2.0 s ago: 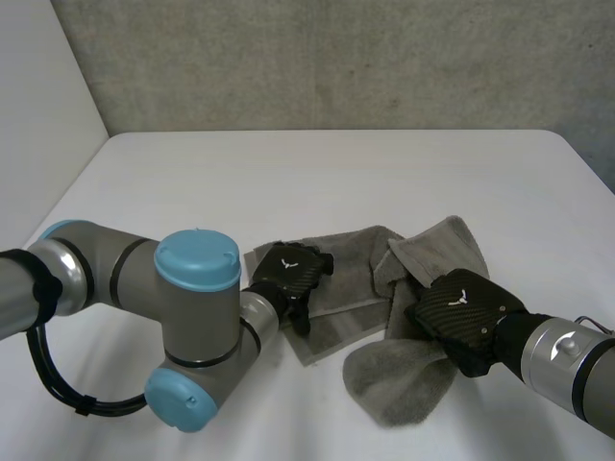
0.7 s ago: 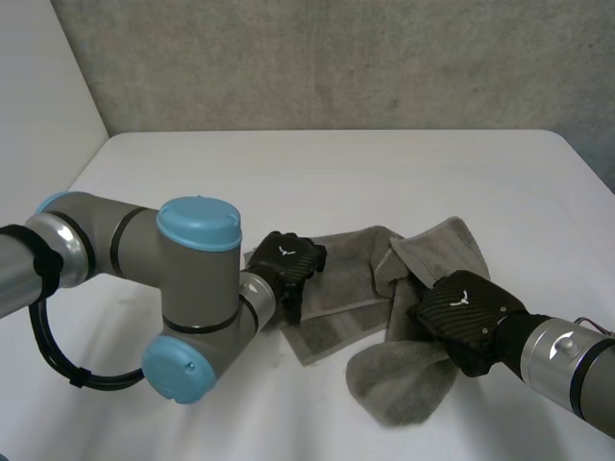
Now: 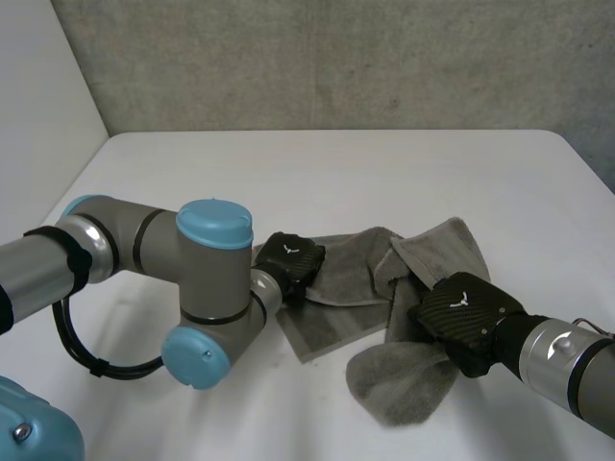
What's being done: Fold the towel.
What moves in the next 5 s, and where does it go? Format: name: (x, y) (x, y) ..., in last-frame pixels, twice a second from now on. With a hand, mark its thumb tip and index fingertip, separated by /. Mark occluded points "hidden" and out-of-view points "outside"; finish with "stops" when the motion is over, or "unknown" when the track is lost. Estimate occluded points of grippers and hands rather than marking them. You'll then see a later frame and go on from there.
grey towel: (386, 305) (361, 267) (303, 148) (321, 250) (331, 276) (334, 279) (333, 271) (305, 121) (303, 133) (310, 195) (314, 216)
left robot hand: (296, 299)/(315, 275) (270, 205)/(285, 181) (185, 77)/(195, 59) (180, 224)/(193, 211) (172, 248)/(186, 234) (170, 247)/(184, 233) (165, 231)/(178, 217) outside outside (142, 211)/(152, 199) (145, 212)/(155, 200)
right robot hand: (437, 343)/(413, 314) (453, 252)/(430, 224) (482, 87)/(469, 63) (473, 263)/(449, 241) (472, 268)/(441, 227) (391, 260)/(365, 215) (370, 233)/(356, 213) outside outside (439, 275)/(421, 230) (447, 286)/(436, 240)

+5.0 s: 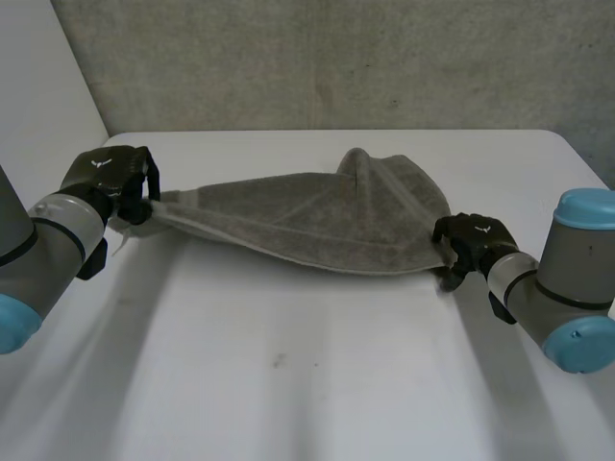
grey towel: (314, 216) (314, 215) (313, 211) (318, 215) (349, 254) (350, 255) (346, 251) (344, 253) (354, 254) (406, 259) (363, 261)
left robot hand: (145, 212)/(155, 200) (145, 212)/(155, 200) (142, 214)/(152, 201) (142, 232)/(152, 218) (145, 247)/(157, 235) (178, 223)/(189, 211) (190, 225)/(200, 194) (181, 239)/(194, 168) (186, 260)/(205, 176) (186, 266)/(206, 181) (184, 259)/(201, 171)
right robot hand: (447, 286)/(436, 240) (442, 265)/(443, 230) (470, 235)/(470, 216) (523, 190)/(507, 167) (524, 226)/(498, 203) (490, 214)/(471, 196) (485, 202)/(467, 168) (508, 213)/(485, 149) (534, 288)/(516, 251) (602, 262)/(590, 237) (383, 263)/(370, 241)

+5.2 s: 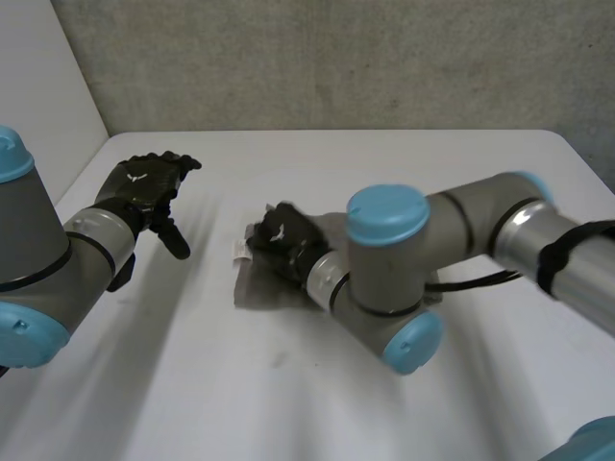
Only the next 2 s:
right robot hand: (267, 265)/(252, 245) (402, 263)/(367, 217) (374, 252)/(343, 213) (347, 242)/(320, 208) (331, 235)/(306, 206)

